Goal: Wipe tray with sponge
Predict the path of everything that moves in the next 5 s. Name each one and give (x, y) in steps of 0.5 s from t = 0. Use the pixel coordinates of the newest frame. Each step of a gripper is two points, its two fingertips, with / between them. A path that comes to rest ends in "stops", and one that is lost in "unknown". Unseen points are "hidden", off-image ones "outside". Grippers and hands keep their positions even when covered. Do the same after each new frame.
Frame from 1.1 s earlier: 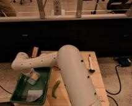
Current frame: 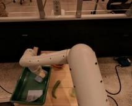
blue sponge: (41, 77) (36, 77) (36, 79) (41, 75) (37, 74) (34, 77) (35, 78) stops
robot's right gripper: (40, 77)/(39, 76) (33, 77)/(32, 77) (35, 80)/(34, 80) (41, 75)/(40, 74) (35, 74)/(34, 74) (34, 78)/(33, 78) stops

